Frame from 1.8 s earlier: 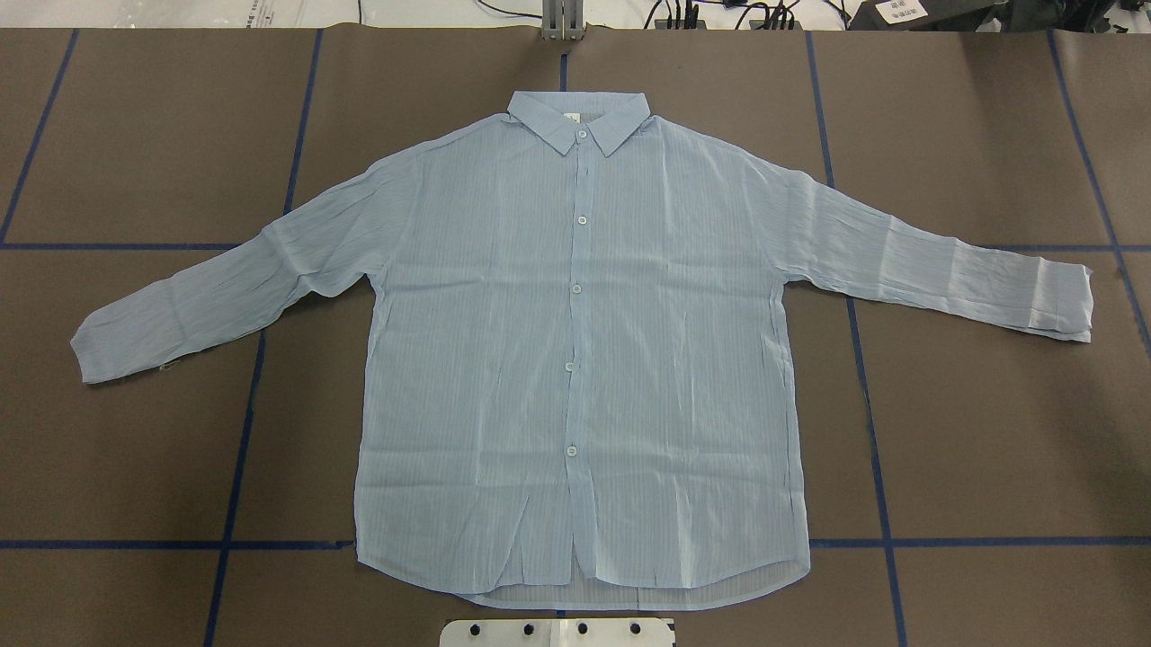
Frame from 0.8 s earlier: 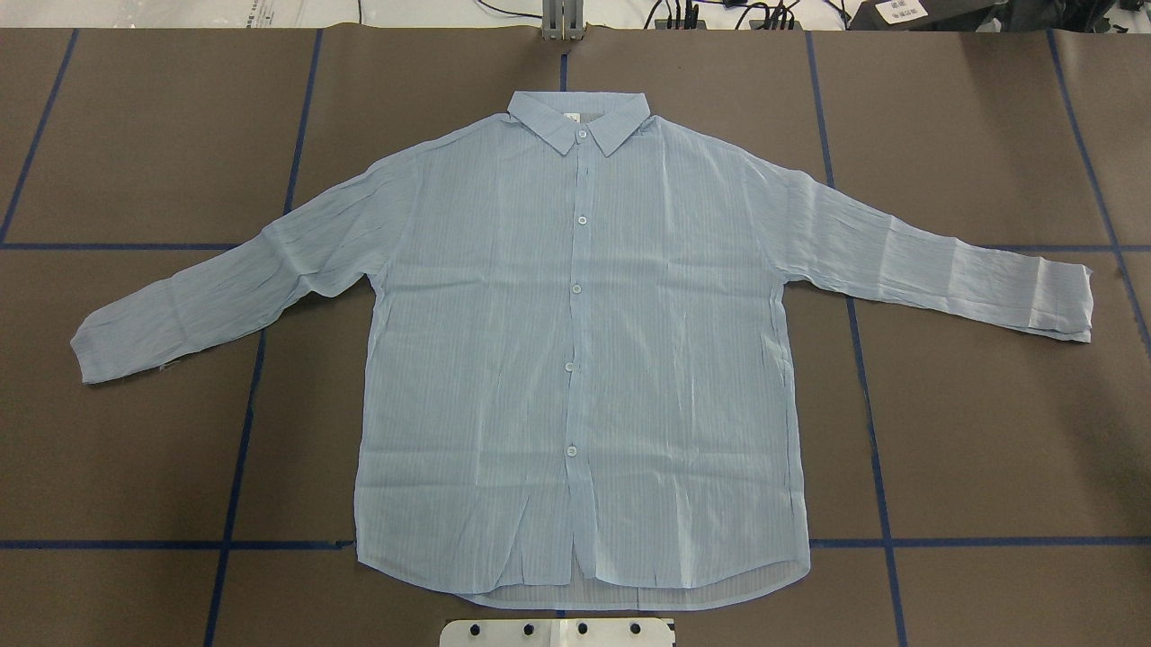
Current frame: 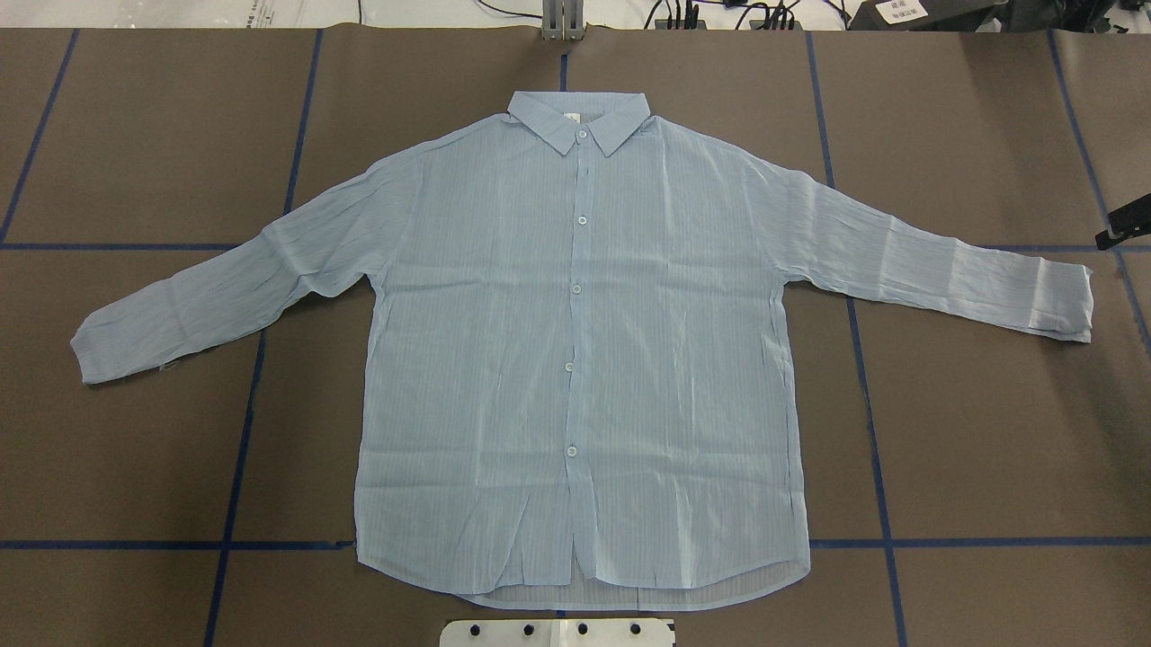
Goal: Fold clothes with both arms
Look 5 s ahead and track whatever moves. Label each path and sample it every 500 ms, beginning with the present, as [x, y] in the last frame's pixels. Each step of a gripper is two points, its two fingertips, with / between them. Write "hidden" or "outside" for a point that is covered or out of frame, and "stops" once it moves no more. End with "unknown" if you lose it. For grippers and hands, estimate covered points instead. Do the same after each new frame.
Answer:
light blue button-up shirt: [579, 345] [579, 345] [579, 345] [579, 345] [579, 345] [579, 345] [579, 344] [577, 343] [562, 346] [548, 349] [543, 351]
robot's right gripper: [1103, 244]/outside [1073, 259]/[1132, 264] [1060, 267]/[1115, 271] [1061, 271]/[1109, 274] [1061, 275]/[1102, 278] [1066, 276]/[1088, 277] [1063, 251]/[1063, 251] [1028, 221]/[1028, 221] [850, 224]/[850, 224] [675, 186]/[676, 186] [574, 192]/[575, 193]

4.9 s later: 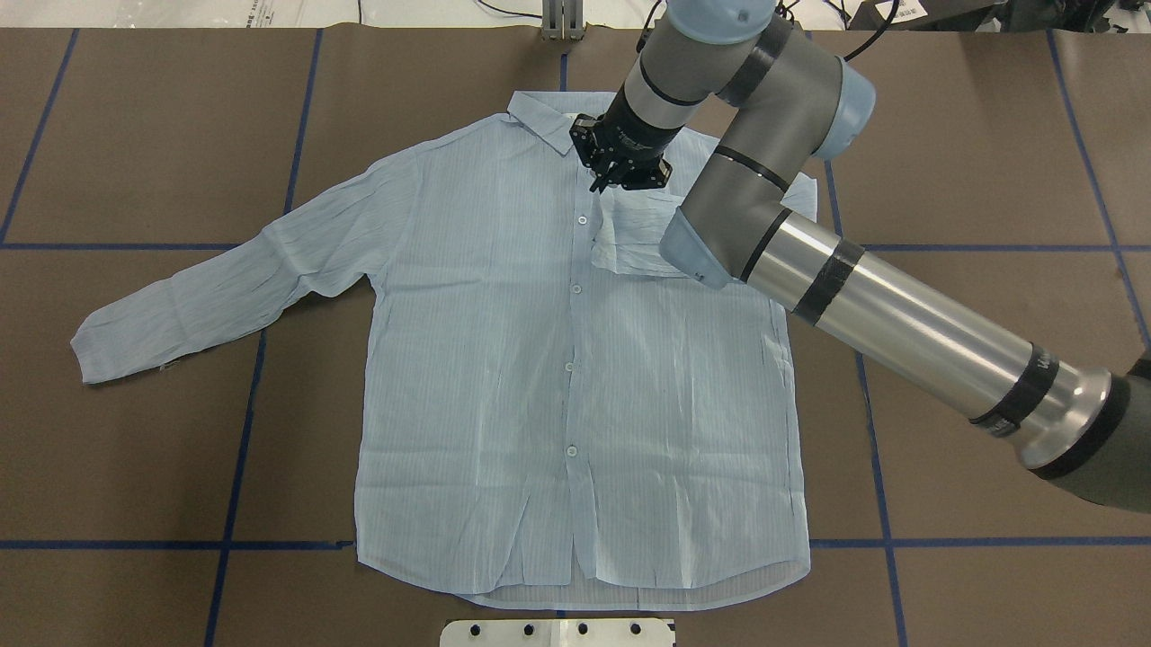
robot's left gripper: outside outside outside outside outside/[4, 269] [19, 318]/[74, 315] [48, 332]/[96, 330] [59, 332]/[97, 331] [65, 333]/[95, 332] [74, 340]/[101, 339] [102, 334]/[103, 334]
robot's right gripper: [589, 190]/[590, 190] [529, 199]/[530, 200] [509, 203]/[510, 203] [497, 208]/[501, 210] [462, 187]/[499, 214] [485, 168]/[539, 212] [533, 171]/[585, 215] [541, 170]/[593, 214] [543, 170]/[594, 214] stops

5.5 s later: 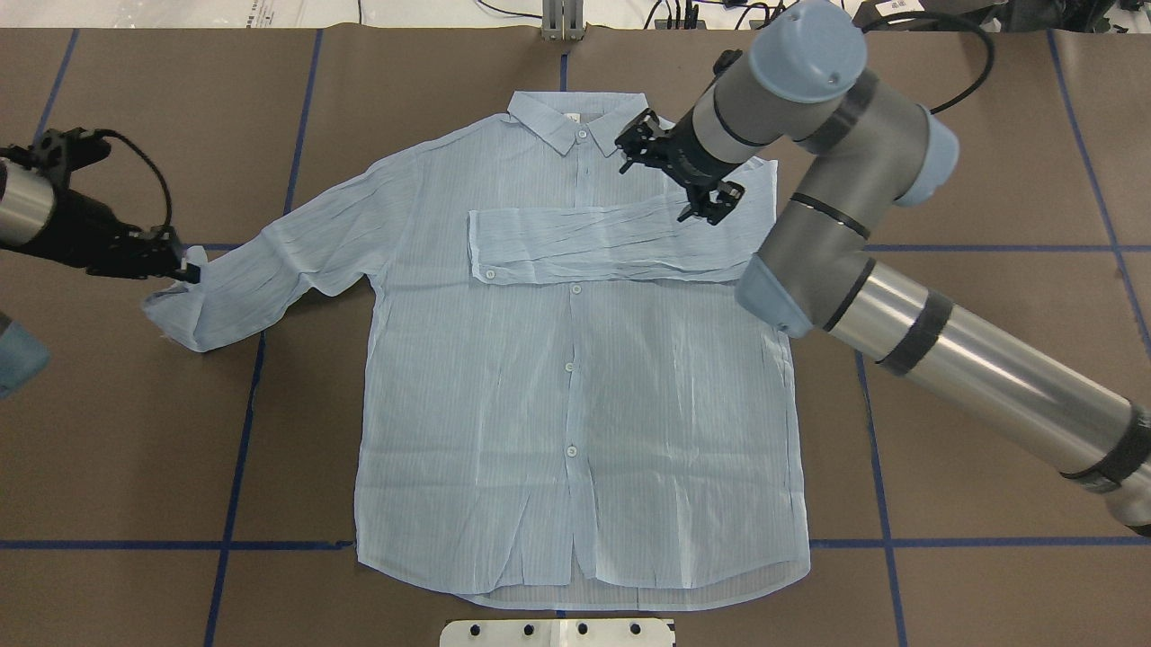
light blue button-up shirt: [547, 352] [568, 356] [580, 358] stops
robot's left gripper: [196, 281]/[196, 281] [415, 274]/[415, 274] [616, 288]/[617, 288] [689, 282]/[690, 282] [698, 287]/[714, 275] [688, 297]/[749, 251] [583, 317]/[645, 283] [494, 299]/[554, 280] [477, 301]/[536, 284] stops
robot's right gripper: [625, 171]/[677, 214] [768, 184]/[824, 218] [890, 213]/[950, 234] [927, 225]/[988, 244] [928, 226]/[988, 245] [891, 264]/[951, 288] [810, 371]/[869, 405] [779, 495]/[837, 534] [784, 549]/[841, 593] [787, 564]/[839, 605] [788, 549]/[832, 585]

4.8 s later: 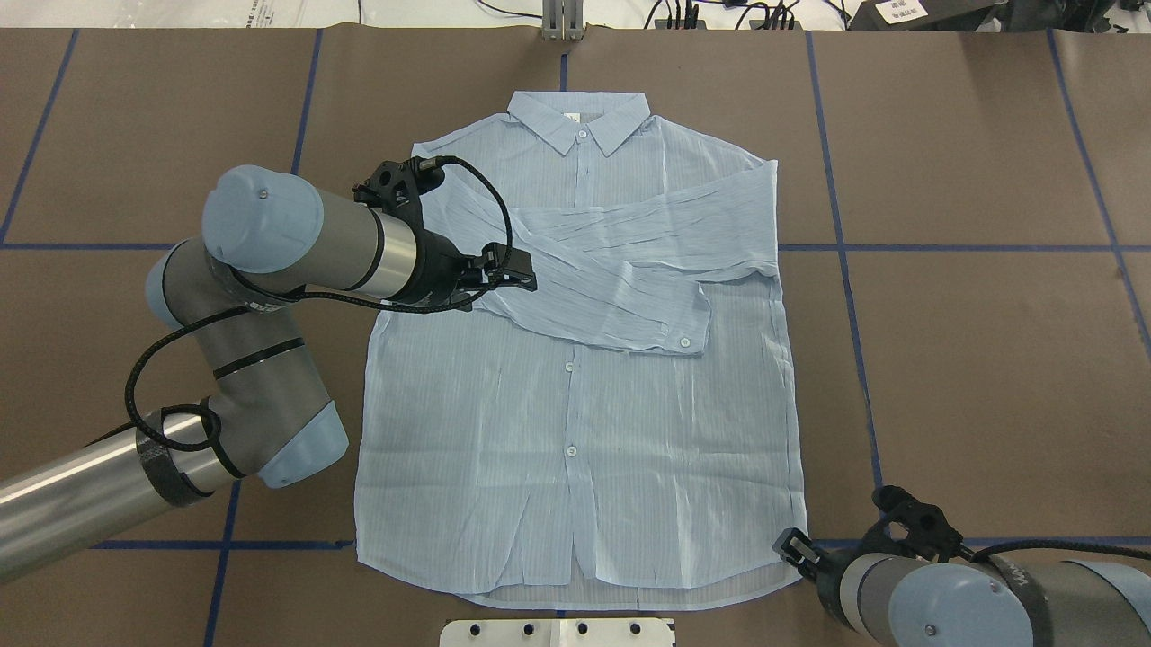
robot's left gripper: [474, 302]/[533, 284] [473, 302]/[533, 284] [473, 302]/[532, 284] [465, 317]/[523, 296] [403, 408]/[466, 391] [355, 488]/[421, 473] [340, 539]/[399, 524] [352, 549]/[388, 538] [368, 547]/[368, 547] [373, 569]/[373, 569] [380, 532]/[380, 531]
robot's right gripper: [788, 552]/[834, 590] [788, 549]/[831, 585] [796, 558]/[818, 576] [806, 564]/[806, 564] [809, 558]/[809, 558] [810, 558]/[810, 558] [811, 557]/[811, 557] [811, 555]/[811, 555] [810, 553]/[810, 553] [827, 560]/[827, 560] [850, 506]/[850, 506]

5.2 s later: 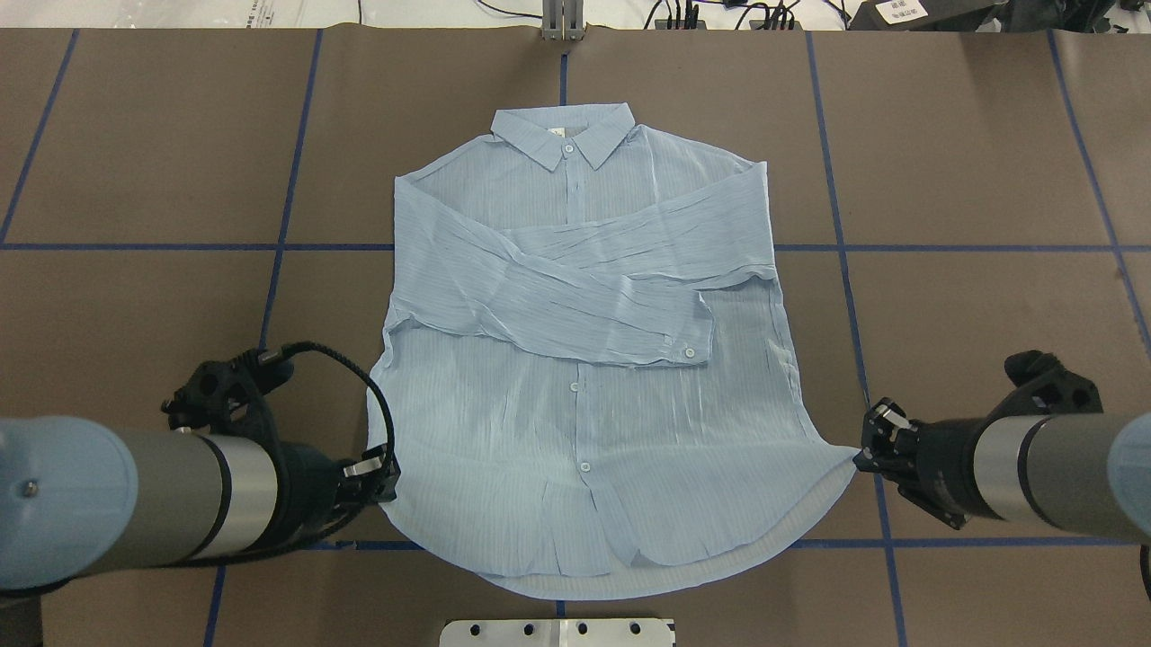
light blue button-up shirt: [592, 361] [590, 290] [589, 270] [588, 255] [586, 248] [585, 240] stops
robot's left gripper: [388, 494]/[388, 493] [383, 343]/[384, 343] [384, 254]/[384, 254] [409, 209]/[409, 209] [410, 183]/[411, 183] [405, 172]/[405, 172] [405, 168]/[405, 168] [399, 170]/[403, 168] [377, 153]/[405, 137] stops
robot's right gripper: [860, 464]/[860, 464] [854, 357]/[854, 357] [820, 274]/[820, 274] [807, 208]/[807, 208] [790, 181]/[790, 181] [781, 166]/[781, 166] [773, 163]/[773, 163] [764, 157]/[774, 168] [746, 146]/[784, 191] [762, 252]/[805, 302] [757, 290]/[798, 340]

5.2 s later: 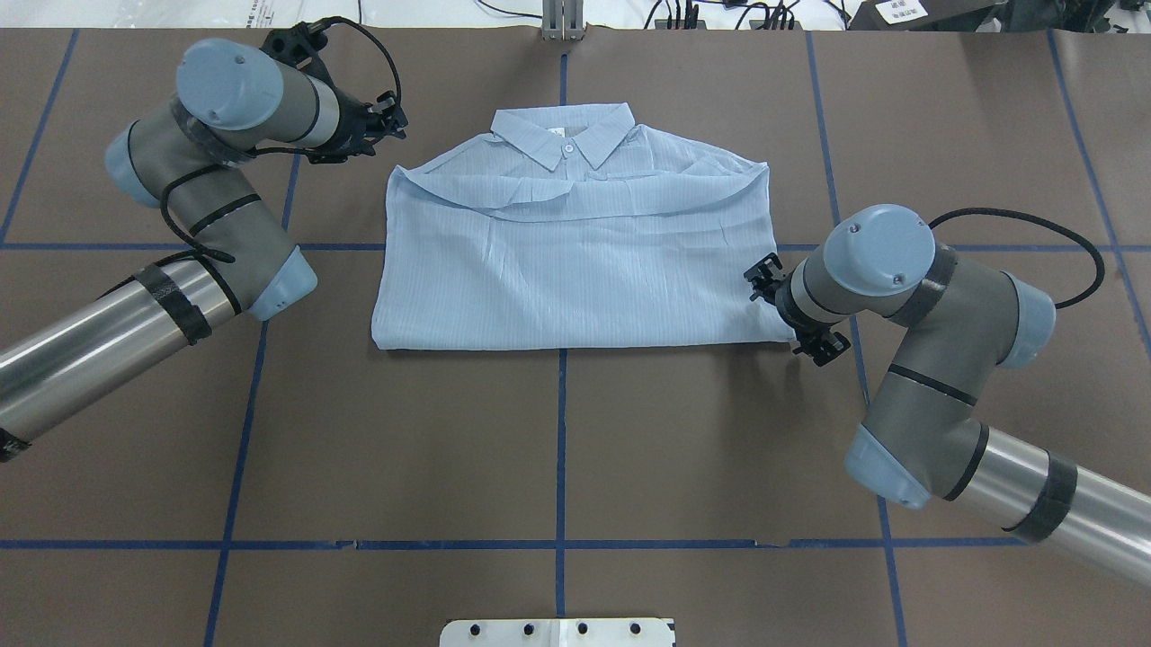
light blue button-up shirt: [584, 237] [589, 251] [594, 265] [607, 296] [643, 371] [676, 439] stops
robot's left gripper: [374, 149]/[402, 134] [373, 149]/[401, 134] [375, 148]/[403, 133] [388, 157]/[416, 141] [399, 195]/[427, 177] [416, 271]/[450, 246] [428, 353]/[466, 329] [432, 390]/[471, 365] [424, 399]/[465, 371] [426, 411]/[464, 386] [439, 409]/[454, 399]
robot's right gripper: [758, 298]/[797, 345] [764, 314]/[785, 339] [768, 336]/[769, 337] [778, 475]/[779, 475] outside [777, 635]/outside [764, 479]/[819, 547] [755, 399]/[801, 466] [753, 391]/[798, 456] [742, 382]/[785, 447] [741, 382]/[784, 446]

